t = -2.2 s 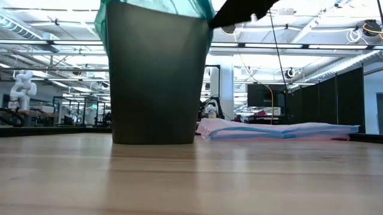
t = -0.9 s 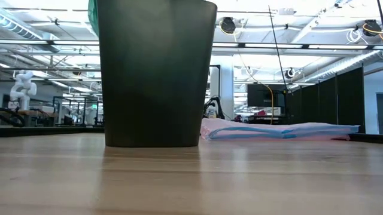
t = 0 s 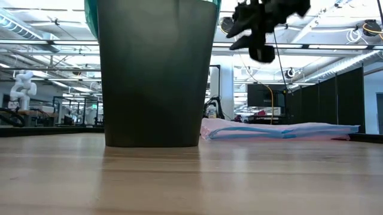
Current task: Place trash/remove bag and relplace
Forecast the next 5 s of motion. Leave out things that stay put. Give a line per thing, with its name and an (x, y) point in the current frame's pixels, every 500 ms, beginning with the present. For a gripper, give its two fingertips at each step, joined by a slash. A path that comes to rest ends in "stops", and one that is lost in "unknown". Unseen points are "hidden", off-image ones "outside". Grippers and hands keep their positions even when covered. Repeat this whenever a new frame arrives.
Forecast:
green trash bag: (152, 26) (151, 27) (151, 27) (150, 27) (147, 27) (147, 27) (145, 24) stops
right gripper: (226, 37)/(229, 49) (223, 34)/(222, 41) (215, 12)/(213, 29) (210, 18)/(209, 34) (210, 20)/(208, 35) (207, 37)/(207, 39) (189, 13)/(189, 16) outside outside outside outside

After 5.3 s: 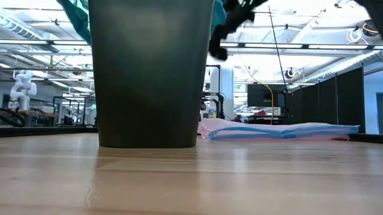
right gripper: (200, 5)/(195, 18) (190, 12)/(189, 17) outside outside outside outside outside outside outside outside outside

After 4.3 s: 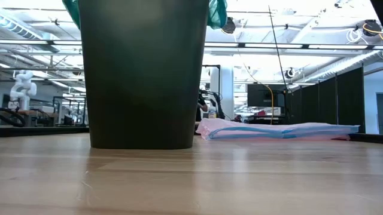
black trash bin: (143, 67) (143, 67) (150, 67) (158, 67) (161, 67) (161, 67) (161, 67) (161, 67) (160, 67) (158, 67) (154, 68)
green trash bag: (145, 18) (145, 18) (153, 17) (164, 16) (168, 16) (168, 16) (167, 16) (167, 16) (165, 16) (161, 16) (157, 15)

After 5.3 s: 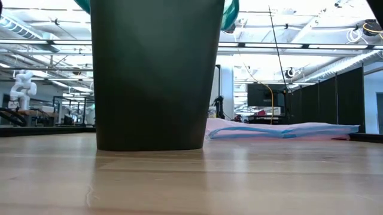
green trash bag: (157, 14) (158, 13) (160, 12) (160, 11) (160, 11) (157, 8) (157, 8) (157, 8) (157, 8) (159, 7) (162, 2)

